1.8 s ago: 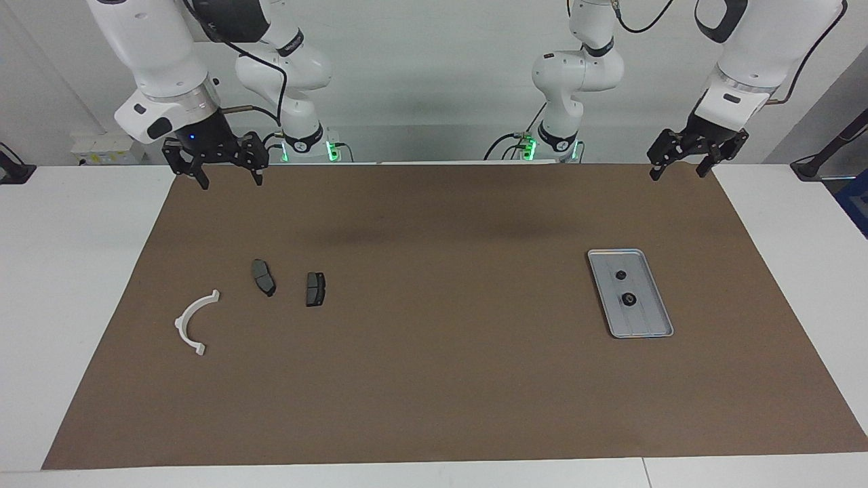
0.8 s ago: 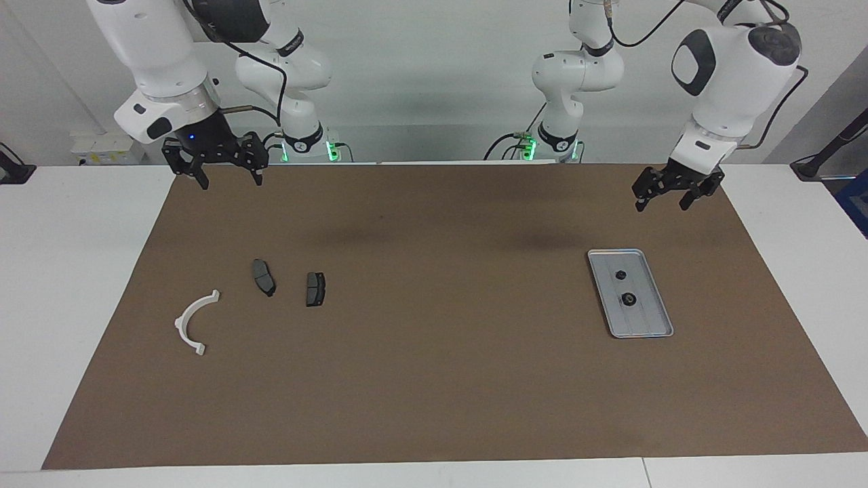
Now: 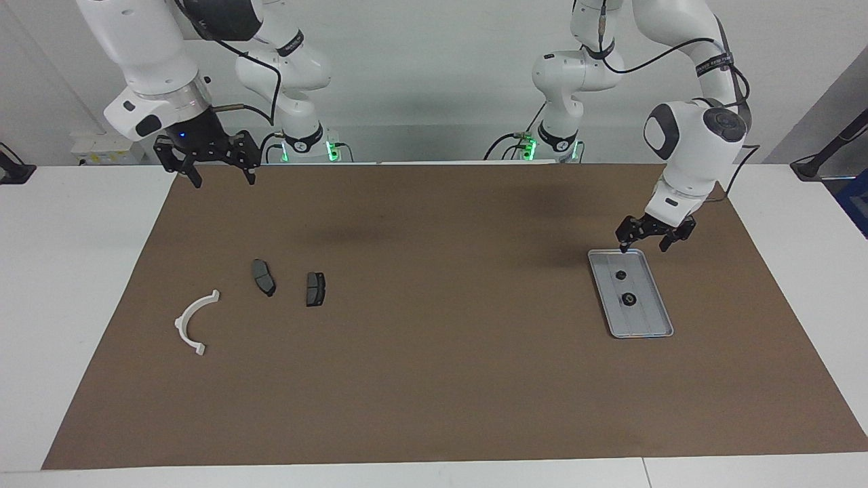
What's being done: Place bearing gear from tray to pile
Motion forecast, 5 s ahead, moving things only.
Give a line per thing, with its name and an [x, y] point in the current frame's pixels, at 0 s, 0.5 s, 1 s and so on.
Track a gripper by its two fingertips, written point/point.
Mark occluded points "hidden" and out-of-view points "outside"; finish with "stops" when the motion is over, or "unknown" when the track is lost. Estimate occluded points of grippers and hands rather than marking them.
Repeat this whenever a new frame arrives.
small black bearing gear: [620, 275] [620, 275] [620, 275] [620, 275] [620, 275] [620, 275] [620, 275] [623, 277] [567, 286] [501, 290] [477, 288]
robot's left gripper: [625, 251]/[662, 249] [619, 261]/[655, 259] [613, 267]/[647, 266] [610, 273]/[644, 271] [609, 274]/[643, 272] [608, 275]/[640, 273] [615, 277]/[624, 276] [622, 278]/[630, 277] [570, 286]/[578, 285] [492, 296]/[501, 293] [468, 288]/[476, 286]
robot's right gripper: [201, 184]/[250, 181] [201, 184]/[250, 181] [201, 185]/[250, 182] [208, 202]/[256, 199] [218, 221]/[264, 218] [230, 239]/[273, 238] [243, 268]/[284, 269] [246, 280]/[286, 281] stops

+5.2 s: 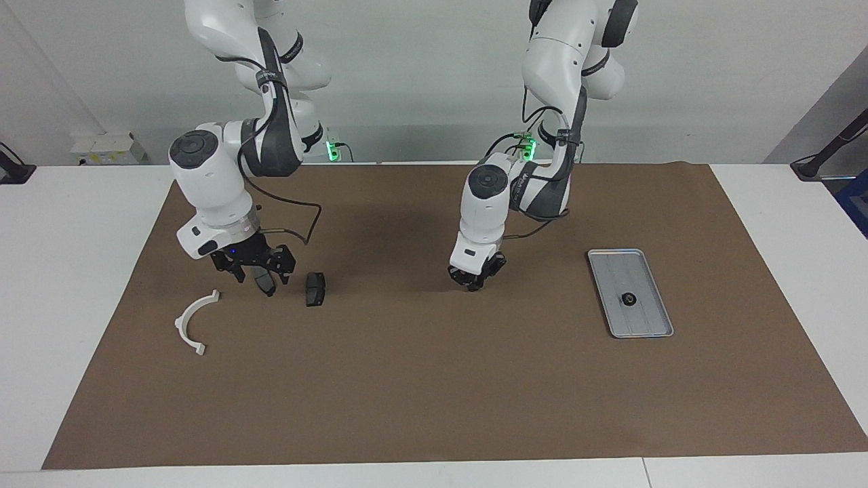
robot's left gripper: [470, 289]/[478, 287] [471, 291]/[479, 289] [464, 291]/[496, 281] [533, 280]/[570, 270] [637, 276]/[674, 274] [640, 291]/[677, 291] [624, 297]/[660, 298] [618, 294]/[653, 295] stops
robot's right gripper: [244, 280]/[284, 282] [245, 280]/[286, 281] [247, 280]/[288, 281] [304, 266]/[343, 271] [383, 236]/[420, 242] [424, 229]/[461, 237] [443, 242]/[479, 252] [454, 268]/[488, 281] [457, 277]/[491, 289] [456, 280]/[488, 294] [465, 285]/[482, 293]

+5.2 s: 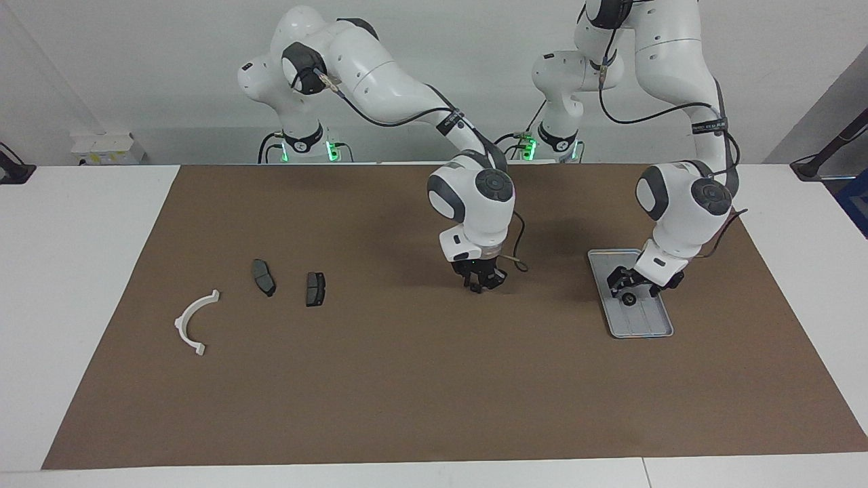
small black bearing gear: [476, 287] [476, 287] [450, 287] [356, 287] [271, 307] [240, 328] [239, 342] stops
large black bearing gear: [629, 298] [629, 298] [629, 298] [629, 298] [619, 301] [565, 308] [505, 304] [472, 302] [452, 305] stops
robot's left gripper: [616, 296]/[652, 295] [613, 297]/[648, 296] [616, 299]/[644, 298] [622, 300]/[635, 300] [625, 304]/[638, 302] [554, 310]/[566, 308] [500, 307]/[513, 304] [454, 310]/[467, 305] [447, 308]/[460, 304] [450, 316]/[485, 305] [513, 308]/[552, 296]
robot's right gripper: [468, 286]/[480, 292] [470, 287]/[478, 291] [445, 287]/[453, 291] [354, 281]/[365, 282] [257, 307]/[269, 306] [238, 332]/[249, 330] [233, 343]/[243, 341] [235, 348]/[245, 346] [221, 346]/[259, 340] [224, 314]/[269, 306] [299, 278]/[342, 282]

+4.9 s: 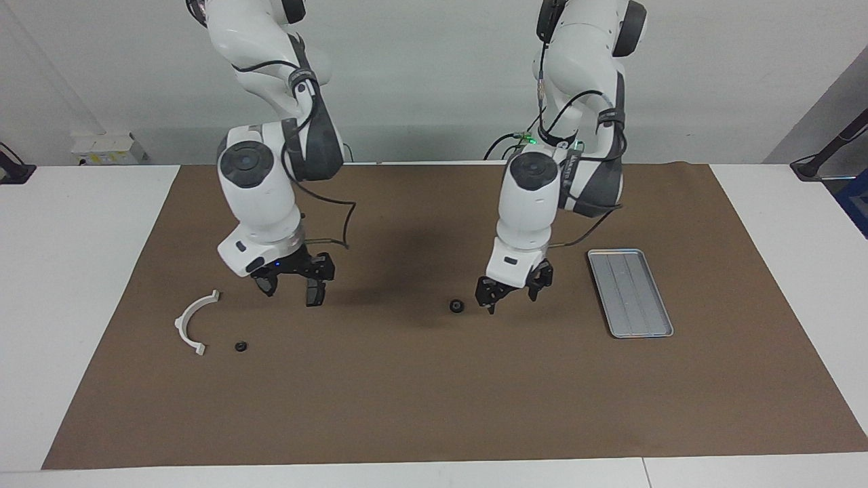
large black bearing gear: [456, 305] [456, 305] [456, 305] [456, 305] [456, 305] [455, 305] [453, 304] [433, 304] [341, 308] [281, 327] [276, 339]
robot's left gripper: [492, 312]/[530, 300] [629, 294]/[669, 282] [677, 224]/[721, 217] [671, 195]/[714, 189] [669, 191]/[713, 187] [666, 191]/[710, 188] [667, 191]/[710, 188] [667, 191]/[711, 188] [663, 194]/[706, 191] stops
robot's right gripper: [276, 285]/[320, 287] [368, 253]/[407, 263] [420, 250]/[455, 265] [441, 280]/[474, 295] [438, 295]/[471, 310] [443, 299]/[468, 310] [449, 302]/[461, 308] [429, 302]/[441, 307] [335, 302]/[351, 304] [268, 329]/[285, 328] [270, 340]/[285, 338]

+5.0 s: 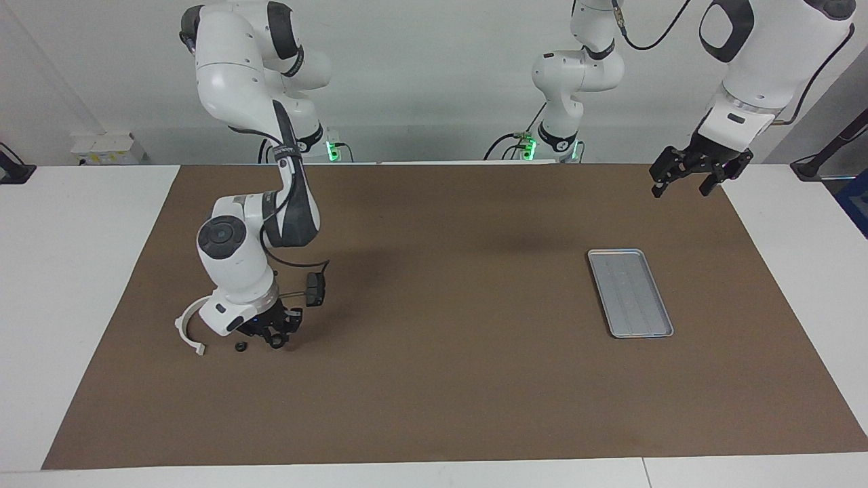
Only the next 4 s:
robot's right gripper: [270, 340]/[285, 338] [272, 343]/[287, 342] [267, 342]/[292, 340] [249, 324]/[292, 321] [243, 314]/[287, 311] [234, 288]/[280, 285] [221, 214]/[270, 212] [216, 181]/[265, 180] [213, 167]/[262, 166]

